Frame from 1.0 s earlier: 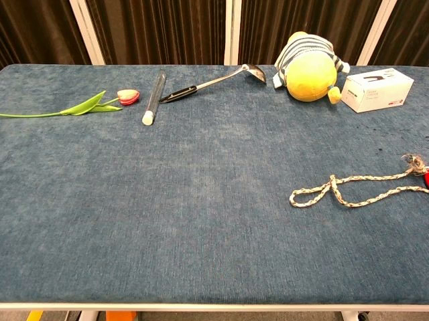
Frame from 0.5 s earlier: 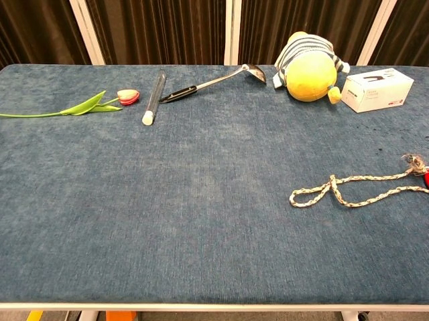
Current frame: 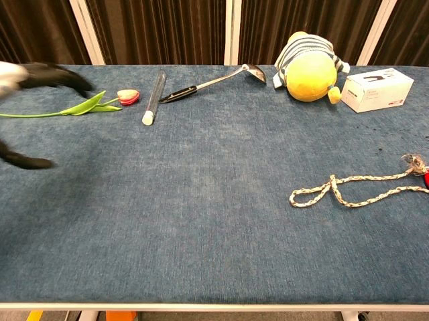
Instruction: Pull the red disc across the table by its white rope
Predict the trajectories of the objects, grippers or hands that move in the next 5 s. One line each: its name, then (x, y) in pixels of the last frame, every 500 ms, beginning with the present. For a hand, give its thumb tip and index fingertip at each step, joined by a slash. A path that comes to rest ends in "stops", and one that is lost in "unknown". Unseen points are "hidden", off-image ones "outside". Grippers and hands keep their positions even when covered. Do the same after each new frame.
red disc: (427, 179) (427, 179) (427, 179) (427, 179) (427, 179) (427, 179) (427, 180) (411, 182) (321, 179) (161, 162) (77, 152)
white braided rope: (365, 185) (365, 185) (365, 185) (365, 185) (365, 185) (364, 185) (360, 182) (334, 173) (228, 154) (81, 133) (34, 131)
five-fingered robot hand: (54, 165)/(92, 90) (184, 190)/(236, 130) (268, 200)/(322, 151) (301, 208)/(354, 162) (312, 221)/(368, 178) (303, 224)/(353, 188) (294, 206)/(316, 190) (261, 191)/(263, 183) (147, 161)/(149, 153) (11, 126)/(8, 119) outside

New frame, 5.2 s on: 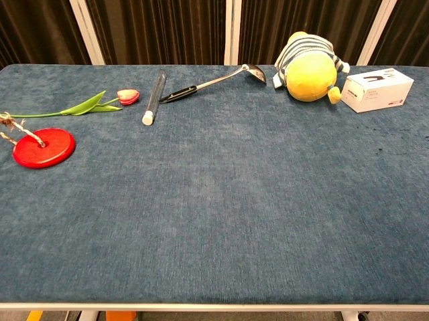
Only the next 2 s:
red disc: (44, 148) (32, 145) stops
white braided rope: (15, 130) (13, 124) (30, 114) (43, 123) (44, 124)
five-fingered robot hand: outside outside (23, 135)/(56, 103) (6, 129)/(40, 72) outside

